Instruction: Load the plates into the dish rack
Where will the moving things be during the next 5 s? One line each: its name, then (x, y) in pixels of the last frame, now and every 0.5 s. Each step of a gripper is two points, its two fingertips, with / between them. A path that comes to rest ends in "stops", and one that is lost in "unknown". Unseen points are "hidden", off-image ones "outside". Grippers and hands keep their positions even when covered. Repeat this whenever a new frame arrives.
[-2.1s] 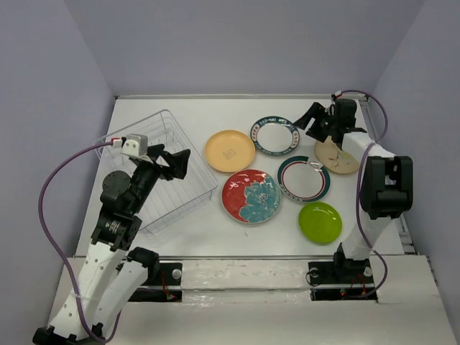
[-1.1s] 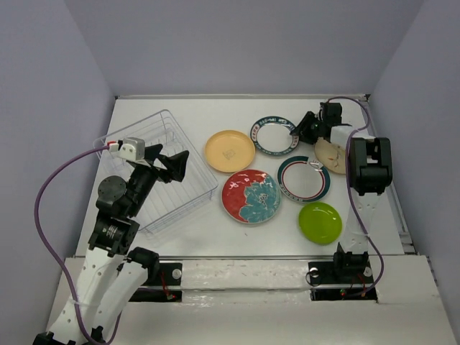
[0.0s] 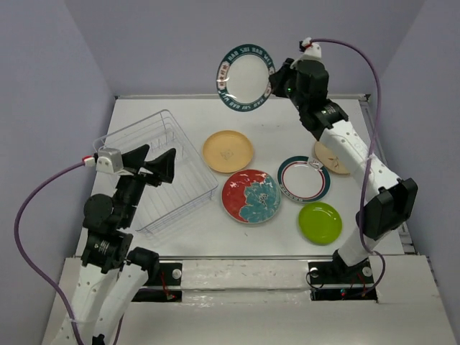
white plate with lettered teal rim: (247, 78) (194, 97) (183, 111) (173, 128) (172, 135) stops
left gripper: (149, 144)/(175, 149) (126, 148)/(153, 154) (127, 151)/(153, 155) (127, 152)/(153, 156) (128, 151)/(154, 155) (131, 149)/(157, 154) (131, 149)/(157, 154) (132, 149)/(158, 154) (138, 147)/(165, 151) stops
right gripper: (269, 78)/(272, 82) (208, 88)/(212, 90) (187, 110)/(191, 110) (172, 129)/(177, 128) (170, 135)/(178, 132) (167, 137)/(185, 130) (177, 137)/(183, 126) (251, 127)/(259, 119) (254, 159)/(264, 147) (258, 163)/(267, 152) (250, 175)/(257, 167)

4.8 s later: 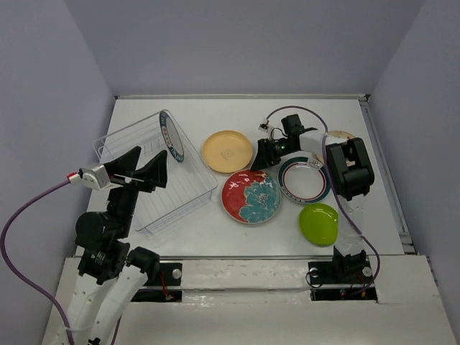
red plate with teal flower: (251, 196) (248, 201) (244, 205) (256, 177) (226, 137) (173, 135) (162, 125) (162, 130) (162, 133) (171, 132) (175, 137)
white wire dish rack: (156, 170) (156, 170) (156, 170) (156, 170) (156, 170) (156, 170) (156, 170) (156, 170) (156, 170) (170, 170) (172, 170)
left gripper: (140, 147)/(167, 150) (135, 149)/(162, 153) (134, 149)/(160, 153) (132, 149)/(159, 153) (120, 152)/(147, 156) (104, 158)/(130, 161) (98, 162)/(124, 166) (100, 162)/(125, 166) (101, 162)/(126, 165) stops
right gripper: (250, 170)/(257, 161) (249, 182)/(256, 175) (252, 185)/(256, 180) (270, 160)/(274, 159) (244, 121)/(249, 124) (187, 121)/(191, 121) (161, 127)/(165, 124) (159, 133)/(164, 131) (160, 137)/(165, 134) (169, 132)/(176, 130) (179, 132)/(195, 128)

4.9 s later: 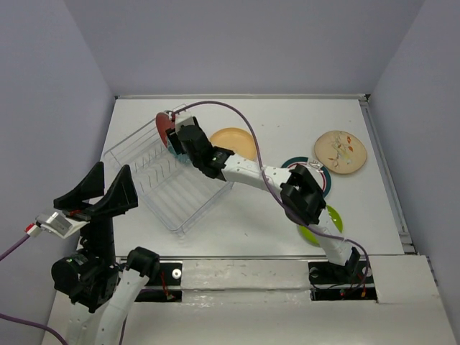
yellow plate: (232, 149) (232, 149) (232, 149) (234, 146) (235, 115) (218, 97) (193, 116) (196, 124) (207, 142) (207, 141) (181, 130)
left gripper: (102, 162)/(129, 165) (106, 160)/(133, 163) (115, 156)/(142, 159) (119, 153)/(147, 156) (119, 153)/(146, 156) (119, 152)/(145, 153) (131, 144)/(158, 144) (158, 137)/(176, 136) (174, 145)/(178, 143) (161, 141)/(181, 144) (127, 149)/(151, 148)
right gripper: (167, 133)/(184, 129) (230, 130)/(241, 124) (252, 142)/(262, 140) (253, 149)/(260, 150) (257, 123)/(261, 122) (239, 104)/(243, 103) (215, 112)/(219, 114) (227, 115)/(231, 118) (227, 133)/(237, 124) (218, 141)/(225, 135) (189, 128)/(194, 126)

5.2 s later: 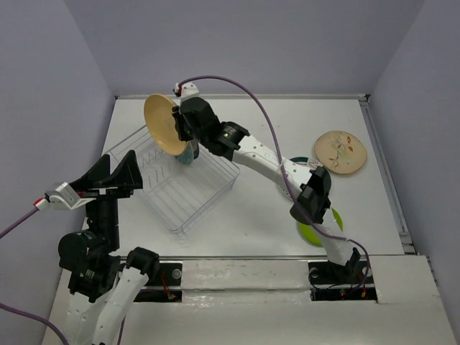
yellow plate: (166, 124) (168, 131) (163, 138) (159, 146) (164, 133) (163, 136) (163, 138) (167, 144) stops
left gripper: (109, 155)/(134, 150) (111, 153)/(137, 150) (111, 153)/(137, 150) (111, 153)/(137, 150) (112, 153)/(138, 150) (112, 153)/(138, 150) (112, 153)/(138, 150) (112, 153)/(138, 150) (113, 153)/(139, 150) (122, 153)/(147, 154) (122, 157)/(146, 162)
right gripper: (173, 120)/(178, 119) (168, 131)/(172, 130) (162, 140)/(166, 138) (157, 149)/(162, 147) (162, 138)/(167, 136) (160, 141)/(165, 139) (160, 143)/(165, 140) (162, 146)/(168, 143) (160, 146)/(190, 129) (303, 121)/(308, 113) (354, 156)/(360, 167)

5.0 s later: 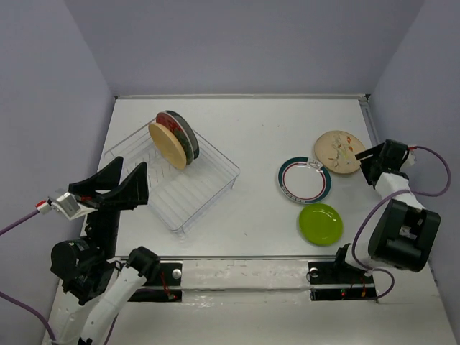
beige plate with bird pattern: (341, 152) (341, 152) (344, 146) (317, 114) (209, 100) (151, 131) (152, 142) (153, 146) (154, 152) stops
left gripper: (122, 157)/(146, 162) (121, 157)/(144, 161) (124, 154)/(149, 157) (127, 152)/(154, 152) (113, 152)/(139, 147) (93, 162)/(118, 155) (92, 163)/(116, 156) (94, 162)/(119, 156) (96, 162)/(121, 156) (98, 161)/(123, 156) (106, 158)/(131, 156)
right gripper: (355, 155)/(360, 166) (346, 165)/(351, 174) (352, 159)/(355, 163) (331, 127)/(330, 134) (233, 103)/(237, 106) (156, 131)/(160, 129) (148, 145)/(153, 142) (148, 149)/(153, 146) (139, 155)/(162, 144) (178, 147)/(200, 140) (326, 172)/(334, 181)

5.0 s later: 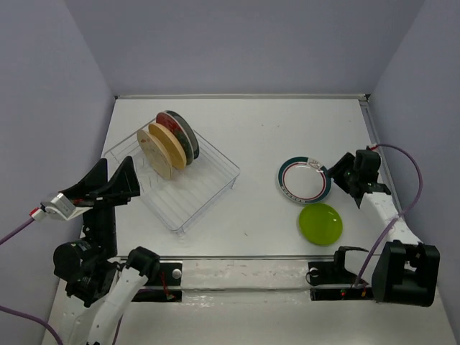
white plate with teal and red rings: (305, 180) (303, 179) (303, 168) (233, 150) (170, 140) (164, 131) (131, 167) (143, 161) (149, 144) (147, 147) (146, 148)
left gripper: (106, 158)/(131, 156) (109, 157)/(134, 154) (113, 154)/(139, 152) (112, 153)/(138, 150) (108, 155)/(134, 150) (105, 157)/(130, 152) (98, 157)/(122, 152) stops
right gripper: (326, 172)/(334, 181) (322, 182)/(328, 187) (321, 177)/(325, 180) (248, 152)/(252, 154) (178, 137)/(182, 137) (162, 137)/(168, 134) (142, 169)/(146, 167) (141, 163)/(145, 160) (144, 152)/(149, 149) (139, 156)/(144, 153) (136, 159)/(142, 155)

